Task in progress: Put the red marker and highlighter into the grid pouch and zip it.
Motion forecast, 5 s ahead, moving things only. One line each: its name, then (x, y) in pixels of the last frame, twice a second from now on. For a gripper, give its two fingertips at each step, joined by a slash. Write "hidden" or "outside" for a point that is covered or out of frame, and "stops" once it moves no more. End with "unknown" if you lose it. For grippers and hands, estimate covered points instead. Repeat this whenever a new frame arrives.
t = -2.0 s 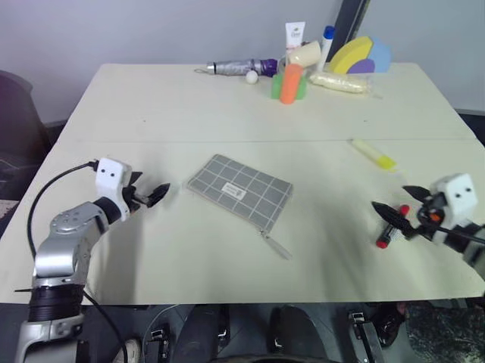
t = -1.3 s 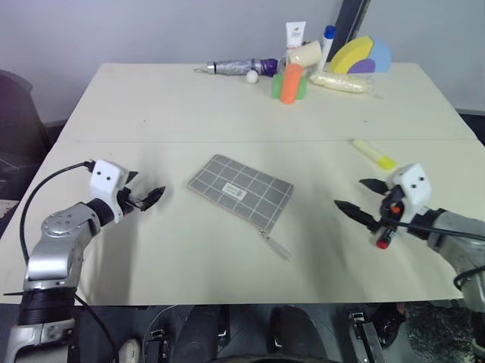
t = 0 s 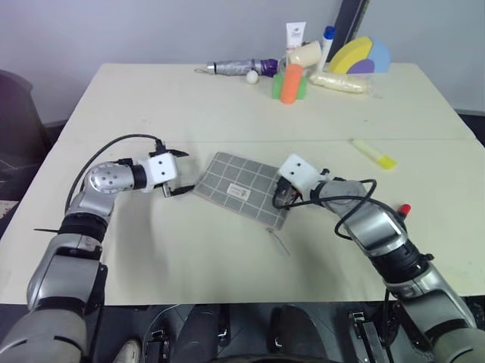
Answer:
gray grid pouch: (246, 191) (245, 192) (245, 193) (245, 190) (256, 172) (267, 154) (285, 153) (286, 154) (300, 160) (307, 167) (308, 160)
left gripper: (196, 185)/(189, 154) (197, 193)/(194, 161) (198, 202)/(198, 168) (206, 203)/(207, 169) (222, 187)/(219, 168) (237, 171)/(232, 166) (257, 174)/(252, 169) (259, 175)/(255, 169) (272, 177)/(268, 172) (275, 176)/(271, 171) (277, 173)/(273, 168)
right gripper: (274, 201)/(280, 182) (279, 202)/(283, 183) (283, 202)/(287, 183) (288, 198)/(292, 180) (303, 181)/(312, 166) (318, 163)/(332, 151) (302, 166)/(326, 147) (312, 157)/(317, 154) (273, 177)/(276, 173) (263, 194)/(272, 183) (304, 211)/(323, 188)

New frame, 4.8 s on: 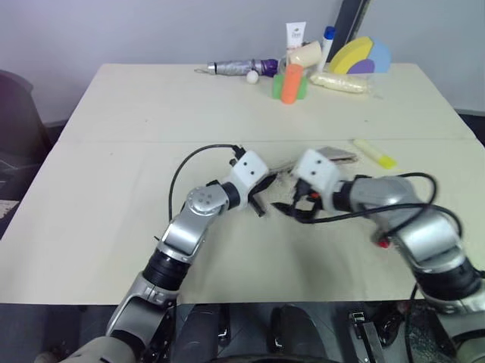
gray grid pouch: (310, 162) (305, 157) (305, 154) (306, 154) (303, 156) (302, 157) (302, 162) (303, 164) (305, 165) (287, 154) (281, 151)
red and black marker: (394, 226) (395, 226) (391, 215) (372, 192) (346, 176) (339, 179) (342, 179) (329, 176) (306, 173) (291, 161) (284, 157)
left gripper: (277, 174)/(273, 169) (276, 171)/(272, 166) (277, 168)/(274, 164) (278, 168)/(274, 164) (275, 170)/(271, 165) (274, 171)/(271, 166) (275, 175)/(271, 169) (277, 178)/(273, 172) (280, 180)/(277, 175) (263, 166)/(259, 161) (258, 164)/(254, 159)
right gripper: (271, 203)/(288, 181) (355, 222)/(376, 200) (388, 221)/(403, 208) (376, 203)/(382, 199) (356, 190)/(361, 185) (351, 192)/(355, 187) (351, 187)/(355, 182) (334, 182)/(337, 177) (305, 178)/(308, 172) (353, 165)/(368, 147) (363, 160)/(383, 152)

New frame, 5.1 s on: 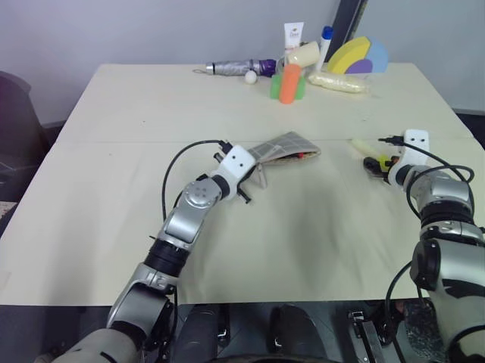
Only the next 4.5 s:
gray grid pouch: (280, 151) (278, 150) (280, 149) (286, 153) (291, 159) (293, 169) (296, 168) (311, 145) (314, 139) (312, 141)
red and black marker: (283, 157) (281, 155) (283, 156) (288, 158) (297, 162) hidden (308, 169) (320, 139) hidden hidden
yellow highlighter: (372, 154) (352, 154) (332, 162) (320, 168) (305, 173) (303, 180) (305, 177) (314, 144) hidden hidden
left gripper: (258, 164)/(254, 160) (255, 163)/(252, 158) (257, 164)/(254, 159) (261, 167)/(258, 162) (267, 174)/(263, 169) (272, 183)/(270, 177) (275, 183)/(272, 177) (284, 162)/(281, 157) (286, 157)/(282, 153) (283, 156)/(280, 153)
right gripper: (364, 160)/(385, 154) (355, 168)/(370, 158) (342, 179)/(354, 167) (330, 184)/(342, 172) (315, 187)/(326, 174) (314, 191)/(322, 176) (314, 185)/(327, 162) (298, 178)/(313, 156) (282, 166)/(294, 154) (297, 154)/(301, 150)

